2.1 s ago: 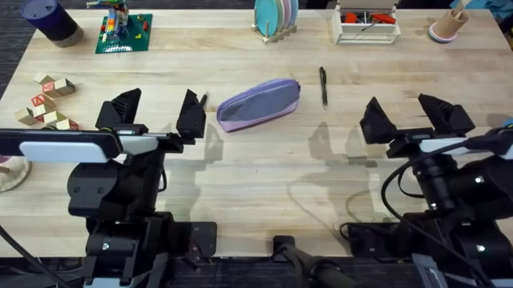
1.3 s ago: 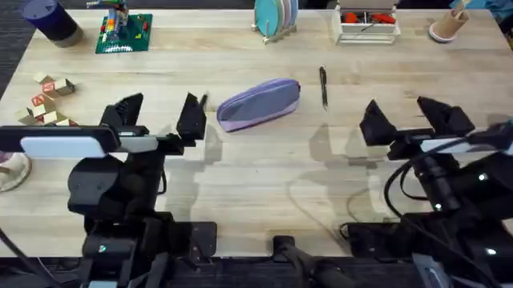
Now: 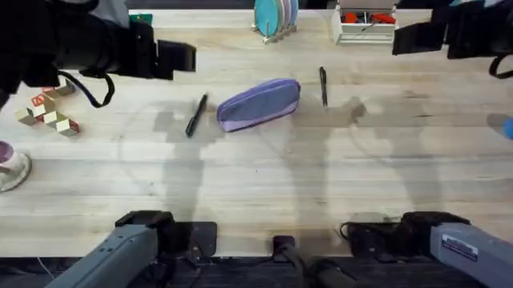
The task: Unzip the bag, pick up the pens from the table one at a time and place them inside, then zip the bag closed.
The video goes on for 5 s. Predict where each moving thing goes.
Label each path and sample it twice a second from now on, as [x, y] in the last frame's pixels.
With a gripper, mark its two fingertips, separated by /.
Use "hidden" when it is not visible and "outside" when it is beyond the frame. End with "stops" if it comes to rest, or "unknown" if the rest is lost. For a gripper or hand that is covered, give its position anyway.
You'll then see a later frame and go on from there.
robot's left gripper: [134, 55]/[184, 60] [183, 62]/[215, 95] [190, 66]/[218, 98] [194, 73]/[218, 107] [210, 87]/[226, 115] [229, 94]/[240, 119] [229, 95]/[240, 120] [233, 99]/[240, 111] [238, 104]/[238, 104] stops
robot's right gripper: [406, 44]/[460, 39] [406, 44]/[460, 39] [406, 44]/[460, 39] [406, 44]/[460, 39] [406, 44]/[460, 39] [406, 44]/[460, 39] [406, 44]/[460, 39] [406, 44]/[460, 39] [396, 45]/[446, 37] [357, 53]/[389, 32] [340, 79]/[350, 41]

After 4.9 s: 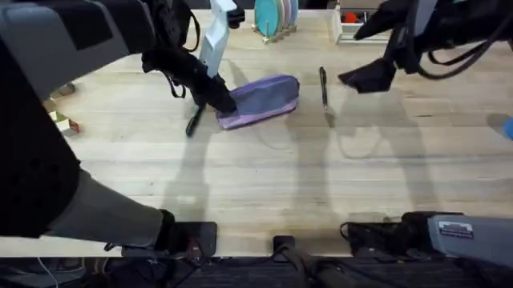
purple and grey zippered pencil bag: [258, 102] [258, 102] [258, 102] [258, 102] [258, 102] [257, 101] [257, 101] [263, 94] [267, 90] stops
robot's right gripper: [343, 73]/[358, 37] [330, 82]/[335, 45] [321, 83]/[325, 46] [308, 93]/[308, 60] [297, 94]/[296, 70] [295, 84]/[295, 83] [295, 83]/[295, 83] [301, 70]/[301, 70] [305, 61]/[305, 60] [306, 58]/[306, 58] [307, 54]/[307, 54]

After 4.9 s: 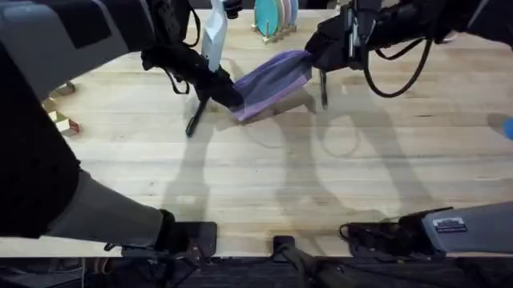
purple and grey zippered pencil bag: [270, 86] [260, 90] [251, 93] [248, 94] [250, 89] [252, 84] [253, 87] [256, 91] [257, 95] stops
robot's left gripper: [244, 99]/[244, 99] [242, 100]/[242, 100] [229, 103]/[229, 103] [227, 104]/[227, 104] [228, 103]/[228, 103] [229, 102]/[229, 102] [232, 102]/[232, 102] stops
robot's right gripper: [307, 54]/[307, 54] [301, 56]/[301, 55] [265, 73]/[265, 73] [256, 78]/[256, 78] [265, 81]/[262, 65] [269, 96]/[259, 49] [284, 98]/[277, 56] [314, 98]/[312, 59] [315, 101]/[313, 62] [310, 89]/[313, 50] [320, 55]/[331, 15]

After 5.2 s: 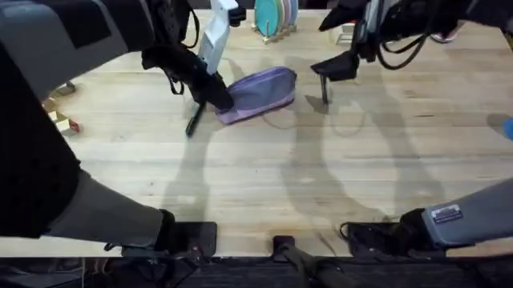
robot's right gripper: [315, 64]/[323, 29] [309, 73]/[314, 41] [298, 79]/[300, 46] [300, 87]/[302, 56] [299, 86]/[302, 55] [295, 88]/[296, 68] [293, 76]/[293, 76] [300, 67]/[300, 67] [312, 47]/[312, 47] [313, 43]/[313, 42] [312, 62]/[318, 24]

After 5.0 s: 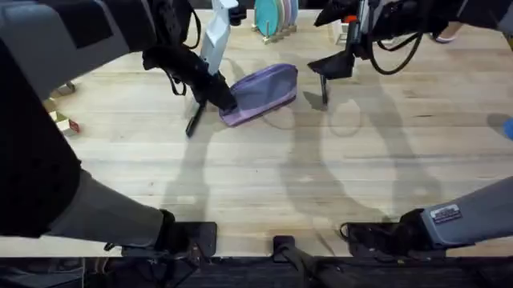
robot's right gripper: [312, 62]/[318, 24] [308, 66]/[313, 28] [318, 55]/[326, 20] [315, 56]/[319, 31] [311, 79]/[310, 54] [309, 78]/[307, 51] [300, 79]/[297, 51] [299, 77]/[296, 53] [294, 72]/[293, 61] [292, 67]/[292, 67] [298, 64]/[298, 64]

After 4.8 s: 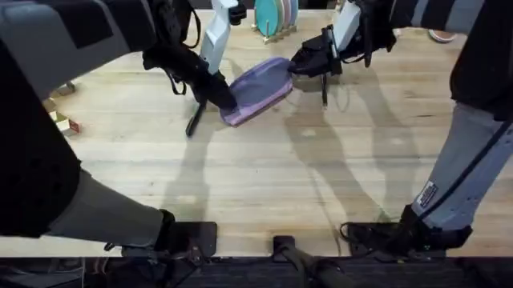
robot's left gripper: [238, 101]/[238, 101] [239, 99]/[239, 100] [238, 100]/[238, 100] [237, 100]/[237, 100] [236, 101]/[237, 101] [236, 101]/[236, 101] [236, 101]/[236, 101] [231, 89]/[245, 112] [213, 71]/[231, 94] [210, 67]/[226, 93] [198, 61]/[212, 92]
robot's right gripper: [294, 66]/[294, 66] [305, 48]/[305, 48] [294, 53]/[294, 53] [263, 68]/[263, 68] [240, 84]/[240, 84] [240, 98]/[230, 75] [275, 80]/[267, 46] [286, 75]/[279, 37] [277, 62]/[277, 61] [270, 72]/[270, 72] [270, 72]/[270, 72]

